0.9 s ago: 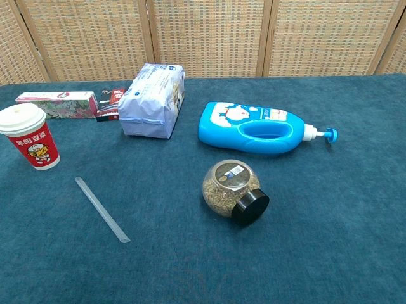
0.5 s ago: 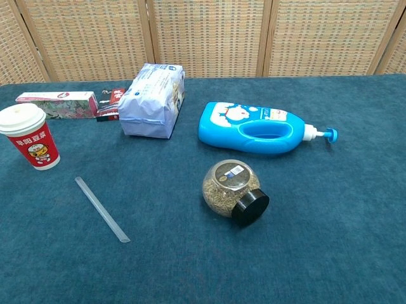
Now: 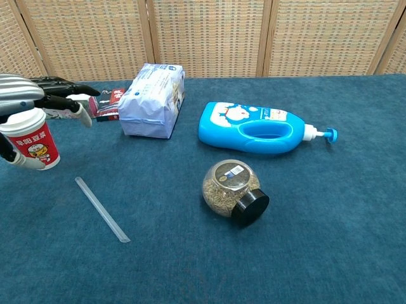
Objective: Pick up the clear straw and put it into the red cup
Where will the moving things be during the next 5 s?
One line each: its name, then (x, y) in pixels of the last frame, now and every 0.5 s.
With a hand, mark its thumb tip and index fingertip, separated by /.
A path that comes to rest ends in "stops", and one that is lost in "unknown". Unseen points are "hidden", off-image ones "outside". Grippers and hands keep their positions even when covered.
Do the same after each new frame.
clear plastic straw: (102, 210) (102, 210) (102, 210) (102, 210) (102, 210) (103, 208) (101, 200) (97, 165) (54, 98) (11, 76) hidden
five-fingered robot hand: (44, 166)/(89, 125) (61, 173)/(83, 156) (70, 179)/(87, 168) (75, 184)/(90, 175) (77, 187)/(90, 178) (77, 188)/(86, 180) (76, 177)/(81, 172) (72, 140)/(79, 135) (31, 59)/(39, 55) outside outside

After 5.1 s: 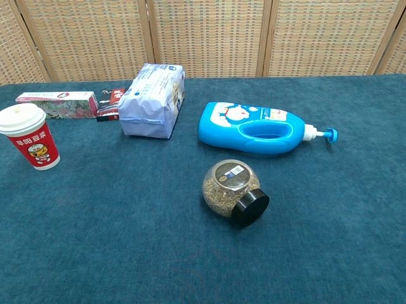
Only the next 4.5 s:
clear plastic straw: hidden (3, 91) (2, 87) (2, 78) (4, 89) (12, 96) (17, 107) (21, 113) stops
five-fingered robot hand: outside outside outside (0, 37)/(0, 31) (0, 53)/(0, 48) (0, 63)/(6, 58) (7, 71)/(15, 67) (10, 69)/(40, 63) (4, 45)/(51, 31) (0, 25)/(24, 6)

